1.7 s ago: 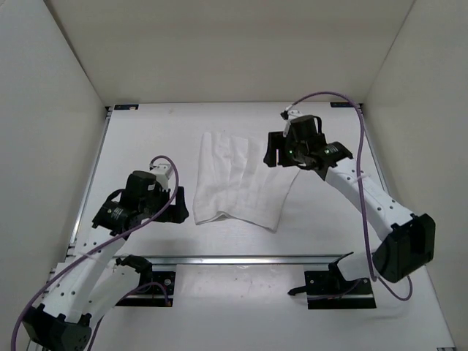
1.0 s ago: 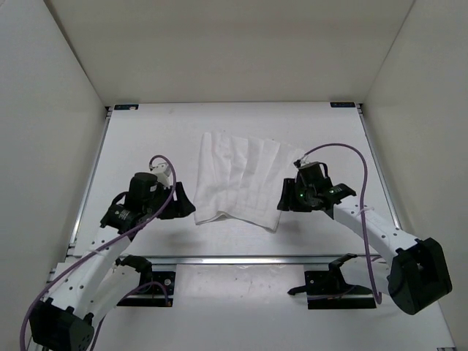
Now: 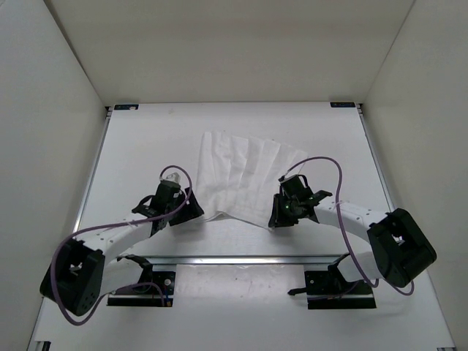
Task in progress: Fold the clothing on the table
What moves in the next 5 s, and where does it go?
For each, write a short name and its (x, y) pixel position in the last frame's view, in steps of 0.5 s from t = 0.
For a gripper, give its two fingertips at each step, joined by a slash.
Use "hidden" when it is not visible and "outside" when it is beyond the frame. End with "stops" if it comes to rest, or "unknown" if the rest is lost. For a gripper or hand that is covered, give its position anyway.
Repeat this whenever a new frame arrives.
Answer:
white pleated skirt: (245, 178) (245, 166) (241, 159) (234, 150) (233, 144) (237, 177) (240, 185) (242, 182) stops
robot's left gripper: (187, 217)/(203, 212) (196, 200)/(196, 200) (182, 132)/(182, 132) (184, 103)/(184, 103) (193, 195)/(193, 195) (194, 218)/(194, 218) (195, 224)/(195, 224) (194, 197)/(194, 197) (188, 164)/(195, 157) (191, 182)/(200, 178) (201, 165)/(211, 162)
robot's right gripper: (270, 225)/(272, 225) (275, 208)/(275, 208) (289, 132)/(290, 131) (270, 102)/(270, 102) (277, 185)/(277, 185) (280, 212)/(281, 212) (289, 230)/(289, 230) (288, 207)/(288, 207) (285, 151)/(295, 156) (287, 180)/(294, 183) (280, 165)/(285, 165)

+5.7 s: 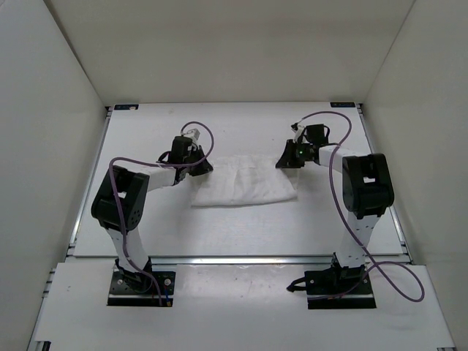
white pleated skirt: (244, 181) (244, 176) (245, 180) (246, 182) (245, 177) (245, 175) (245, 175) (245, 175) (250, 178) (246, 174) (238, 173)
robot's left gripper: (211, 167)/(212, 167) (204, 161)/(204, 161) (196, 168)/(196, 168) (199, 164)/(200, 164) (200, 156)/(206, 154) (192, 160)/(206, 156) (189, 195)/(204, 189) (186, 197)/(201, 189) (197, 193)/(197, 193) (210, 197)/(210, 197) (213, 193)/(213, 193)
robot's right gripper: (277, 165)/(277, 165) (288, 161)/(288, 161) (292, 170)/(292, 170) (289, 164)/(289, 164) (281, 157)/(284, 157) (285, 158)/(297, 163) (290, 190)/(301, 199) (287, 187)/(295, 197) (293, 193)/(294, 196) (303, 167)/(304, 167) (240, 162)/(240, 162)

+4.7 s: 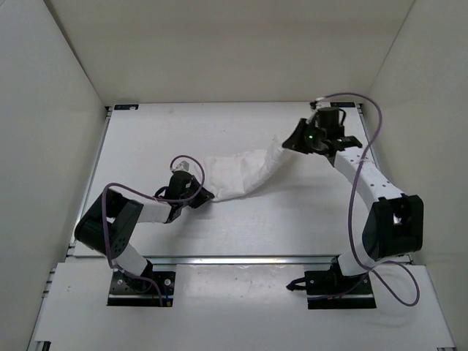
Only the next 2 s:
white pleated skirt: (243, 171) (235, 174) (233, 175) stops
robot's left gripper: (213, 195)/(213, 195) (212, 192)/(212, 192) (209, 194)/(213, 191) (197, 198)/(203, 192) (183, 190)/(190, 183)
robot's right gripper: (283, 145)/(283, 145) (226, 175)/(226, 175) (215, 184)/(216, 184) (214, 179)/(217, 178) (223, 188)/(223, 188)

